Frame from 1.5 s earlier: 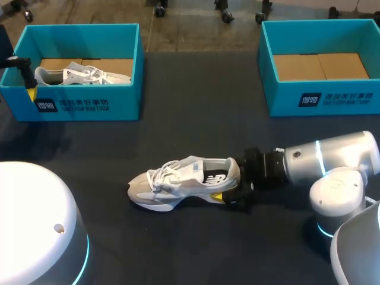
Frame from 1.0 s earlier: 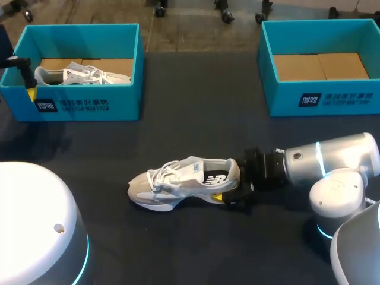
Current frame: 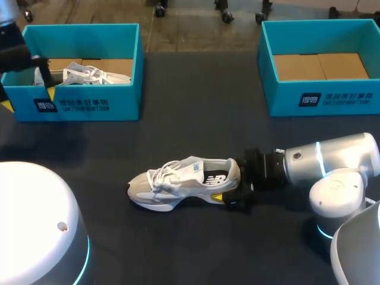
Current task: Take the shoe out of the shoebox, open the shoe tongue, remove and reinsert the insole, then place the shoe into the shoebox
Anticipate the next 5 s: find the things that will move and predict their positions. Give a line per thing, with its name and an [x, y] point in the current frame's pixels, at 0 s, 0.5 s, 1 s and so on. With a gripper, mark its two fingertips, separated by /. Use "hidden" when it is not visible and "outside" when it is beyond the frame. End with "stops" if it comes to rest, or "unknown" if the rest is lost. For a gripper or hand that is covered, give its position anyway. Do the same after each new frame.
robot's left gripper: [49, 100]/[14, 110] [70, 96]/[44, 113] [87, 96]/[76, 118] [92, 92]/[99, 113] [91, 91]/[102, 111] [92, 94]/[108, 113] [100, 104]/[129, 113] [104, 116]/[138, 119] [127, 122]/[161, 124] [151, 135]/[186, 137] [169, 145]/[203, 149]

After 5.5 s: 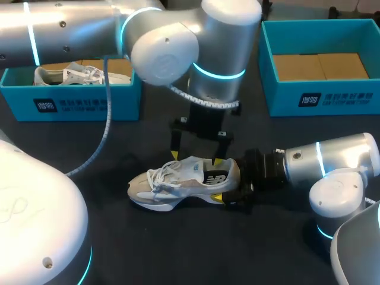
robot's left gripper: [178, 157]/[212, 162] [180, 165]/[213, 170] [176, 171]/[207, 175] [168, 170]/[191, 175] [168, 169]/[170, 170] [146, 163]/[157, 166] [139, 164]/[140, 165] [126, 172]/[133, 174] [117, 181]/[128, 184] [119, 180]/[131, 183] [126, 167]/[143, 171]

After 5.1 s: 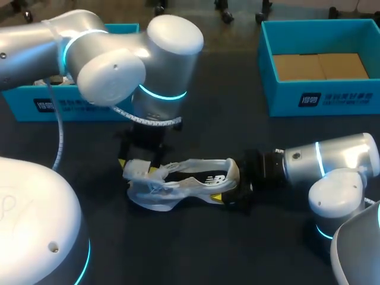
robot's left gripper: [126, 165]/[147, 170] [125, 143]/[157, 152] [136, 130]/[159, 148] [158, 120]/[163, 131] [179, 137]/[179, 138] [185, 159]/[185, 160] [191, 166]/[191, 167] [192, 166]/[192, 166] [198, 170]/[198, 170] [206, 177]/[206, 178] [204, 184]/[204, 184]

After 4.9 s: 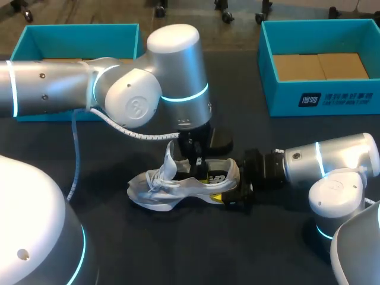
blue and black insole: [188, 182] [188, 182] [189, 183] [189, 183] [189, 181] [190, 178] [190, 175] [192, 171] [197, 169] [199, 169] [199, 170]
robot's left gripper: [204, 183]/[204, 184] [205, 178]/[203, 189] [207, 178]/[203, 194] [204, 188]/[204, 189] [203, 184]/[203, 184] [200, 179]/[200, 179] [195, 171]/[195, 172] [198, 164]/[198, 165] [207, 161]/[207, 161] [213, 156]/[210, 165] [214, 155]/[208, 177]

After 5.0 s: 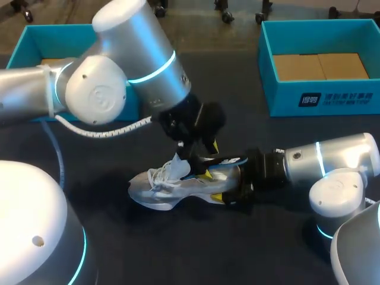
blue and black insole: [199, 170] [200, 171] [200, 171] [201, 170] [205, 166] [221, 153] [235, 130] [230, 122] [224, 115] [221, 111] [221, 111]
robot's left gripper: [214, 155]/[208, 177] [215, 156]/[211, 182] [216, 156]/[214, 182] [216, 166]/[216, 171] [221, 161]/[221, 162] [236, 144]/[235, 146] [244, 122]/[244, 123] [240, 105]/[240, 107] [224, 100]/[223, 101] [225, 87]/[225, 88] [233, 81]/[233, 81]

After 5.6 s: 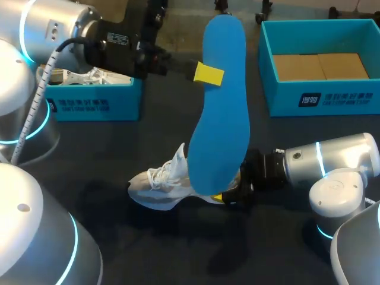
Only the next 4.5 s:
blue and black insole: [220, 111] [218, 124] [219, 133] [219, 140] stops
robot's left gripper: [223, 78]/[222, 78] [221, 91]/[221, 90] [223, 103]/[222, 102] [222, 107]/[222, 107] stops
robot's right gripper: [211, 197]/[213, 174] [211, 197]/[213, 174] [211, 197]/[213, 174] [212, 197]/[213, 173] [217, 195]/[218, 170] [227, 193]/[229, 167] [233, 184]/[235, 158] [230, 177]/[230, 148] [227, 174]/[229, 144] [225, 169]/[227, 140]

